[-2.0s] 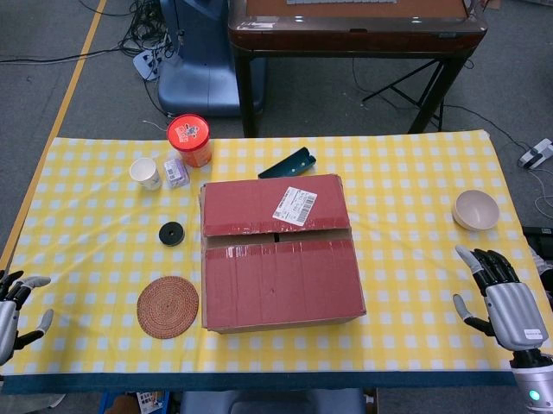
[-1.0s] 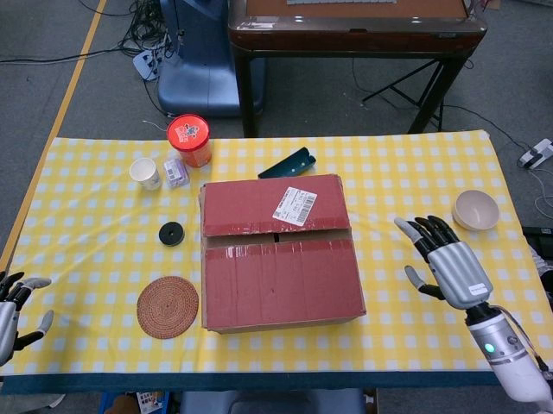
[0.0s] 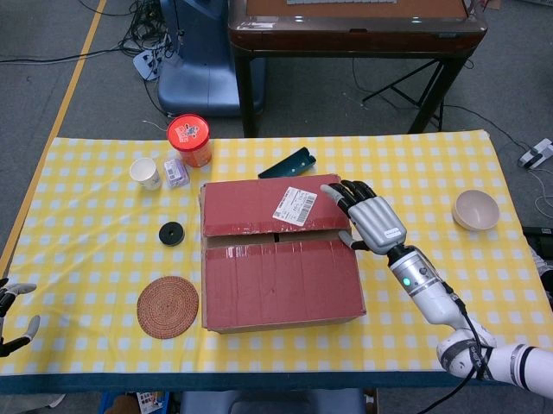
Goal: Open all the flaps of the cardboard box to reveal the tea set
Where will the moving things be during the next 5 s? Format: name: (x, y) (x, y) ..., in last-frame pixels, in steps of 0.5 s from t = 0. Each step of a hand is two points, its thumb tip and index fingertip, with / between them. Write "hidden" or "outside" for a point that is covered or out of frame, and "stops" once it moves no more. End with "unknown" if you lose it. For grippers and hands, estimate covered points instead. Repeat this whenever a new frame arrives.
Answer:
cardboard box: (280, 253) (280, 253) (280, 253) (278, 237) (278, 235) (279, 248) stops
left robot hand: (37, 317)/(35, 287) (36, 318)/(35, 288) (35, 320)/(34, 290) (31, 323)/(28, 293) (33, 324)/(31, 294) (43, 323)/(41, 293) (41, 325)/(40, 296) (37, 328)/(35, 298) (41, 326)/(39, 295) (46, 323)/(46, 294) (49, 322)/(49, 292)
right robot hand: (340, 232)/(322, 187) (340, 228)/(321, 175) (339, 182)/(327, 128) (338, 150)/(335, 97) (354, 164)/(347, 120) (385, 212)/(357, 190) (361, 233)/(336, 226) (347, 241)/(327, 237) (357, 247)/(334, 240) (369, 260)/(341, 253) (382, 276)/(346, 274)

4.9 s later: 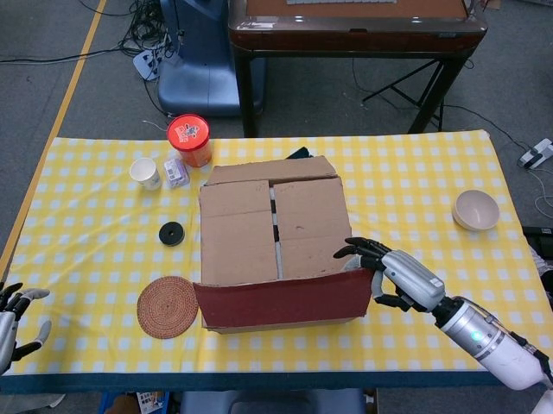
cardboard box: (279, 248) (279, 248) (282, 265) (282, 275) stops
left robot hand: (48, 322)/(48, 292) (53, 321)/(53, 291) (56, 320)/(57, 290) (60, 314)/(62, 284) (82, 299)/(88, 269) (154, 278)/(170, 253) (225, 286)/(249, 263) (263, 291)/(284, 271) (277, 291)/(291, 273) (281, 292)/(290, 275) (277, 290)/(284, 273)
right robot hand: (378, 273)/(344, 269) (397, 292)/(356, 293) (407, 314)/(362, 319) (415, 312)/(371, 314) (427, 287)/(391, 277) (446, 271)/(415, 254) (458, 270)/(427, 252) (462, 272)/(431, 253) (465, 273)/(434, 253) (468, 275)/(436, 254) (469, 276)/(437, 255)

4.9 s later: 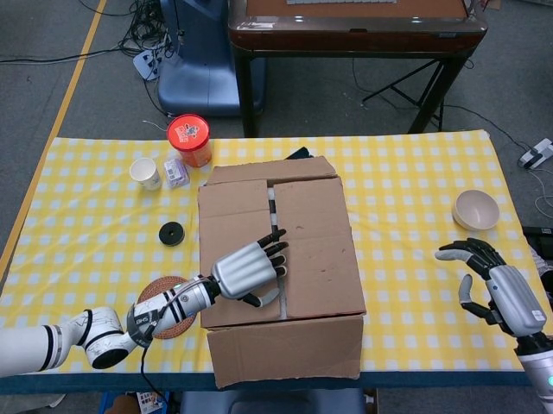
cardboard box: (281, 271) (279, 271) (274, 269) (273, 269) (271, 268) (256, 264) (254, 266) (260, 267) stops
left robot hand: (277, 290)/(285, 273) (274, 291)/(282, 273) (256, 277)/(263, 258) (228, 262)/(233, 243) (199, 248)/(202, 228) (167, 242)/(172, 220) (154, 238)/(155, 218) (139, 234)/(138, 221) (126, 237)/(125, 228) (117, 241)/(116, 233) (114, 244)/(113, 235)
right robot hand: (468, 276)/(436, 255) (469, 277)/(437, 256) (466, 274)/(434, 253) (465, 274)/(433, 252) (463, 273)/(431, 252) (458, 272)/(426, 252) (445, 271)/(412, 253) (392, 267)/(357, 253) (323, 266)/(291, 254) (283, 267)/(257, 256) (278, 268)/(259, 260)

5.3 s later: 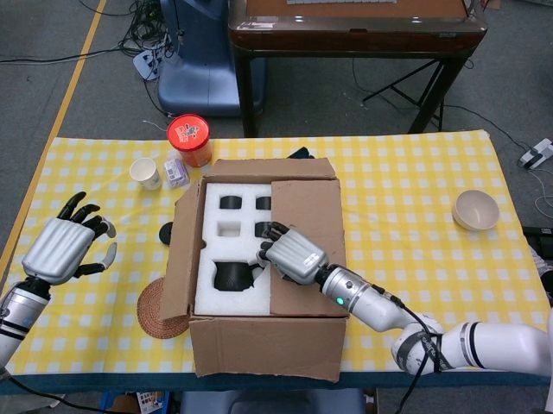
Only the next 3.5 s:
cardboard box: (260, 267) (261, 267) (263, 267) (263, 267) (272, 264) (285, 261) (278, 265) (278, 265)
left robot hand: (115, 243)/(113, 235) (117, 241)/(115, 233) (118, 236)/(117, 228) (122, 235)/(120, 228) (127, 236)/(125, 228) (127, 237)/(126, 229) (114, 240)/(113, 228) (86, 254)/(82, 221)
right robot hand: (279, 268)/(261, 263) (288, 267)/(270, 260) (304, 258)/(283, 251) (336, 252)/(313, 242) (382, 246)/(355, 238) (429, 246)/(403, 238) (445, 255)/(426, 240) (459, 276)/(449, 230)

